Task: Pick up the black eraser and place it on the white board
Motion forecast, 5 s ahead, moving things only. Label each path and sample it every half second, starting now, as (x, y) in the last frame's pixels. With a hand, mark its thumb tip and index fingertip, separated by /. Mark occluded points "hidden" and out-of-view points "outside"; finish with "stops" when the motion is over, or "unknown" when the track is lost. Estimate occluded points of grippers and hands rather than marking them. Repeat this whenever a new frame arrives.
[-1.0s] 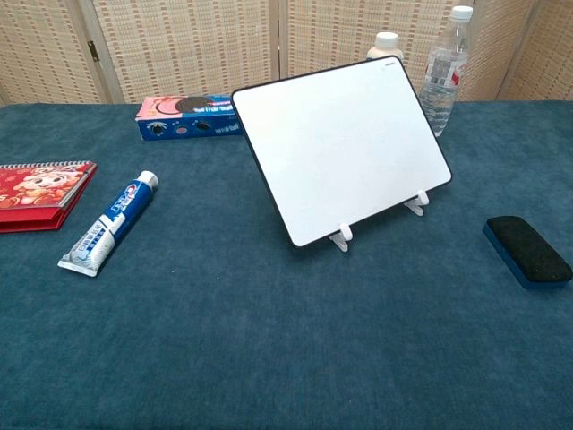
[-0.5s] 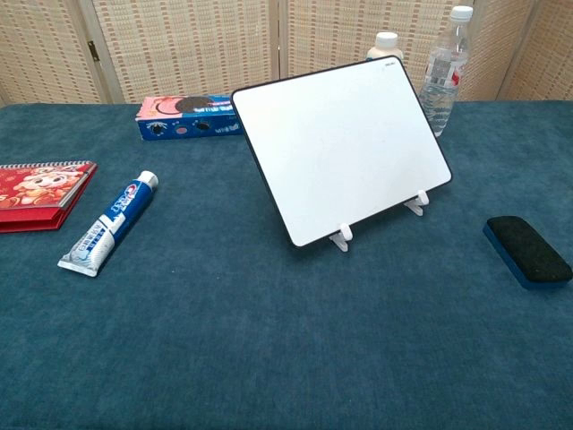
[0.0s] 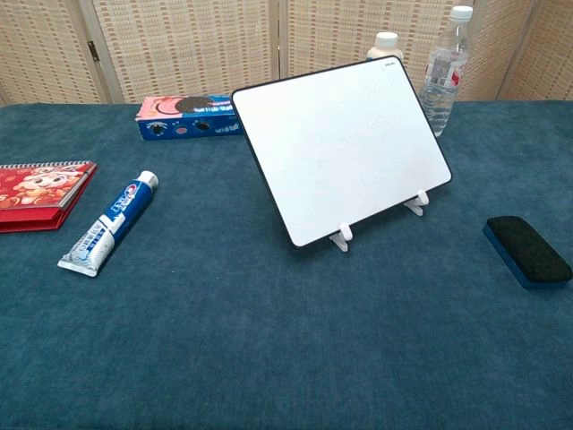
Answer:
black and blue eraser: (528, 252) (528, 252) (528, 252) (520, 250) (513, 249) (513, 249) (512, 249) (510, 248) (507, 245) (509, 235) (466, 154)
five-fingered robot hand: outside (571, 267)/(534, 190) (571, 281)/(512, 203) (555, 285)/(484, 206) (488, 279)/(426, 195) (522, 245)/(446, 165) (561, 252)/(481, 190) (534, 258)/(471, 231) (530, 256)/(479, 238) (533, 247)/(483, 221) (483, 179)/(455, 141)

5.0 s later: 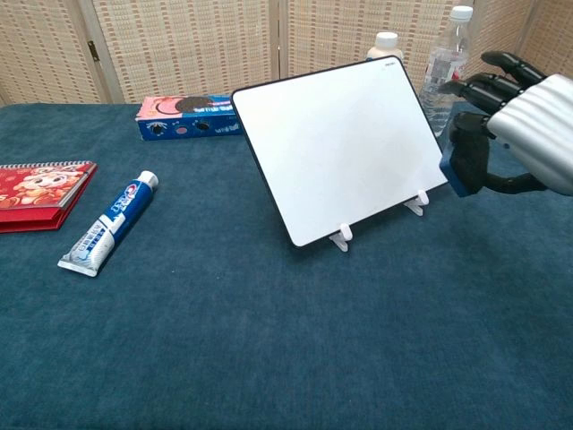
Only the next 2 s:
black and blue eraser: (466, 154) (389, 152) (383, 152) stops
five-fingered robot hand: (483, 179)/(455, 141) (398, 172)/(376, 133) (398, 170)/(368, 119) (416, 168)/(371, 90) outside

